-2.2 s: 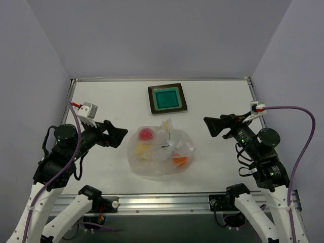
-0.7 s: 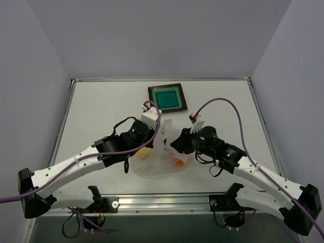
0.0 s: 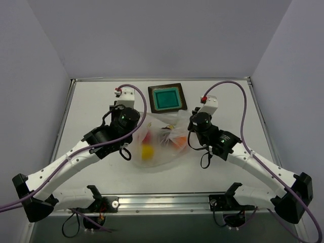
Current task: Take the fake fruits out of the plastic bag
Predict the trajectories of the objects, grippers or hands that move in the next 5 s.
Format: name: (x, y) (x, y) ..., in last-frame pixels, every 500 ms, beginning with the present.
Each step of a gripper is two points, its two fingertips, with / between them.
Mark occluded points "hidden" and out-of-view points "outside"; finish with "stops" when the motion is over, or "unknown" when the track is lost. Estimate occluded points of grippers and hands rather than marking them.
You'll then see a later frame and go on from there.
translucent plastic bag: (161, 140) (160, 140) (155, 142) (152, 140) stops
yellow fake lemon: (147, 151) (144, 151) (139, 149) (137, 148) (139, 149) (141, 151) (145, 152) stops
dark maroon fake fruit: (166, 134) (163, 135) (159, 136) (158, 136) (158, 135) (157, 135) (158, 134) (158, 133) (158, 132) (159, 130) (160, 129)
fake orange: (179, 142) (178, 143) (173, 148) (171, 149) (171, 146) (172, 142) (172, 137) stops
bright red fake fruit: (146, 138) (144, 138) (137, 134) (135, 134) (136, 135) (136, 136) (138, 137) (137, 138) (137, 138) (136, 139) hidden
robot's left gripper: (121, 111)/(121, 111) (122, 121)/(122, 121) (119, 110)/(133, 109) (107, 123)/(126, 120) (130, 127)/(138, 127) (120, 141)/(120, 141) (127, 145)/(127, 145) (127, 142)/(127, 142) (125, 143)/(125, 143) (114, 141)/(124, 141) (139, 137)/(149, 136)
robot's right gripper: (191, 118)/(191, 118) (186, 129)/(186, 129) (183, 134)/(183, 134) (184, 136)/(184, 136) (183, 136)/(183, 136) (192, 130)/(192, 130) (184, 119)/(197, 121) (165, 134)/(165, 134) (156, 121)/(156, 121) (161, 119)/(161, 119) (162, 126)/(162, 126)

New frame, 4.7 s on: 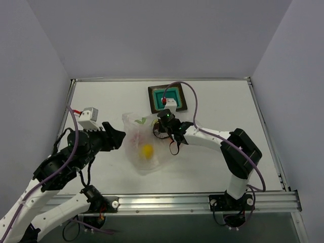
yellow fake lemon: (147, 151) (147, 152) (147, 152) (147, 151) (145, 150) (140, 148) (137, 145) (135, 144) (135, 144) hidden (140, 146)
dark maroon fake fruit: (160, 129) (160, 130) (161, 130) (160, 132) (157, 132) (155, 134) (154, 134) (154, 134) (155, 134) stops
fake orange: (172, 137) (172, 138) (172, 138) hidden hidden hidden (169, 141) stops
bright red fake fruit: (136, 139) hidden hidden hidden hidden hidden (135, 132) (134, 131) hidden hidden (135, 132)
robot's left gripper: (118, 134)/(126, 133) (143, 138)/(155, 137) (142, 134)/(148, 134) (142, 125)/(154, 126) (146, 127)/(146, 127) (147, 121)/(147, 121) (150, 116)/(150, 116) (142, 109)/(157, 110) (137, 126)/(150, 127) (139, 139)/(139, 139) (124, 146)/(124, 146)
robot's right gripper: (160, 124)/(160, 124) (163, 130)/(163, 130) (163, 132)/(163, 132) (161, 135)/(162, 135) (154, 141)/(164, 138) (156, 154)/(156, 154) (150, 172)/(150, 172) (152, 169)/(152, 169) (154, 165)/(154, 165) (154, 162)/(154, 162) (162, 159)/(162, 159)

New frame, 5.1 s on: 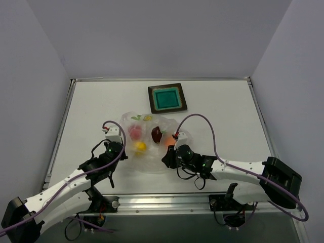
yellow fake lemon: (140, 146) (140, 148) (140, 148) (141, 149) (143, 150) (144, 137) (155, 106) (163, 90) (164, 94) hidden (171, 94)
bright red fake fruit: (135, 132) (136, 132) (135, 133) (134, 133) (134, 133) (137, 137) (138, 139) (138, 139) (139, 139) stops
robot's left gripper: (124, 147)/(124, 147) (127, 145)/(127, 145) (125, 149)/(125, 149) (124, 152)/(124, 152) (123, 154)/(123, 154) (124, 155)/(124, 155) (129, 155)/(129, 155) (131, 157)/(131, 157) (131, 156)/(131, 156) (132, 155)/(132, 155) (135, 152)/(135, 152)
robot's right gripper: (162, 160)/(163, 160) (159, 144)/(160, 144) (143, 148)/(151, 144) (130, 152)/(144, 145) (134, 153)/(144, 148) (138, 144)/(149, 139) (138, 107)/(149, 104) (157, 95)/(168, 95) (157, 90)/(172, 91) (153, 96)/(155, 96) (151, 140)/(152, 139)

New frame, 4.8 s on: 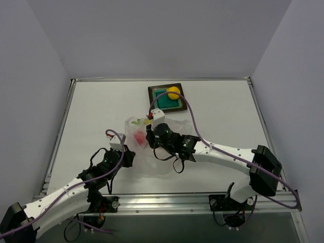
yellow fake lemon: (173, 93) (168, 95) (170, 95) (172, 94) (172, 93) (170, 94) (164, 95) (169, 95) (162, 94) stops
dark maroon fake fruit: hidden hidden hidden hidden (149, 135) (147, 109) (171, 106) (175, 101) stops
robot's left gripper: (135, 153)/(135, 153) (136, 152)/(136, 152) (136, 152)/(136, 152) (135, 152)/(135, 152) (132, 155)/(132, 155) (135, 161)/(135, 161) (137, 157)/(137, 157) (136, 155)/(136, 155) (135, 153)/(135, 153) (126, 142)/(138, 144) (139, 127)/(148, 129)
robot's right gripper: (146, 136)/(147, 136) (152, 135)/(164, 131) (151, 130)/(165, 127) (151, 131)/(162, 128) (147, 147)/(158, 143) (143, 108)/(154, 107) (166, 104)/(176, 106) (173, 97)/(183, 99) (168, 96)/(182, 99) (175, 87)/(191, 90) (164, 121)/(166, 121)

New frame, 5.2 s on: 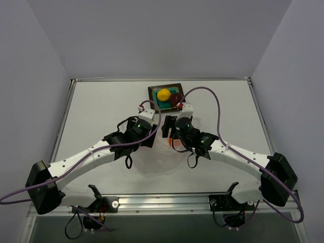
translucent plastic bag: (159, 143) (159, 143) (159, 140) (155, 139) (162, 146) (163, 150) (163, 152) stops
fake orange: (176, 140) (176, 139) (175, 136) (163, 136) (161, 145) (162, 149) (162, 150) (162, 153) stops
bright red fake fruit: hidden hidden (148, 139) (151, 146) (153, 155) (153, 158) (153, 159) (151, 158) (148, 158) stops
robot's left gripper: (138, 133)/(151, 137) (142, 137)/(145, 138) (143, 133)/(143, 133) (143, 116)/(143, 116) (142, 140)/(143, 140) (153, 137)/(167, 144) (134, 150)/(145, 152) (146, 144)/(146, 144) (144, 146)/(144, 146) (143, 147)/(143, 147) (142, 151)/(142, 151)
robot's right gripper: (162, 128)/(174, 127) (170, 136)/(176, 136) (171, 128)/(171, 128) (167, 119)/(167, 119) (178, 138)/(178, 138) (177, 138)/(177, 138) (178, 141)/(178, 141) (174, 148)/(183, 149) (175, 132)/(185, 130) (154, 150)/(163, 146) (155, 155)/(168, 149)

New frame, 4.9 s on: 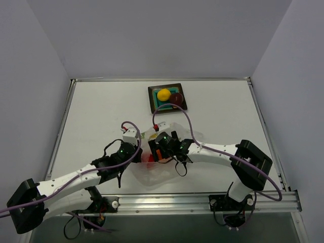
fake orange: (163, 153) (162, 151) (161, 136) (175, 96) (163, 82) (171, 87) (172, 90) stops
bright red fake fruit: (148, 159) (149, 161) (150, 162) (153, 164) (153, 165) (153, 165) (153, 165) (151, 162) (149, 162) (148, 163) (147, 163)
robot's left gripper: (142, 150)/(142, 150) (142, 152)/(142, 152) (144, 152)/(144, 152) (146, 155)/(146, 155) (146, 154)/(146, 154) (146, 154)/(146, 154) (145, 154)/(145, 154) (143, 149)/(143, 149) (139, 149)/(139, 149) (138, 148)/(138, 148) (135, 148)/(135, 148)
robot's right gripper: (155, 154)/(169, 148) (154, 151)/(166, 147) (152, 133)/(164, 130) (167, 91)/(180, 91) (157, 79)/(169, 78) (167, 83)/(178, 82) (164, 85)/(177, 86) (169, 87)/(172, 87) (148, 149)/(149, 149) (140, 158)/(152, 152) (137, 160)/(152, 154)

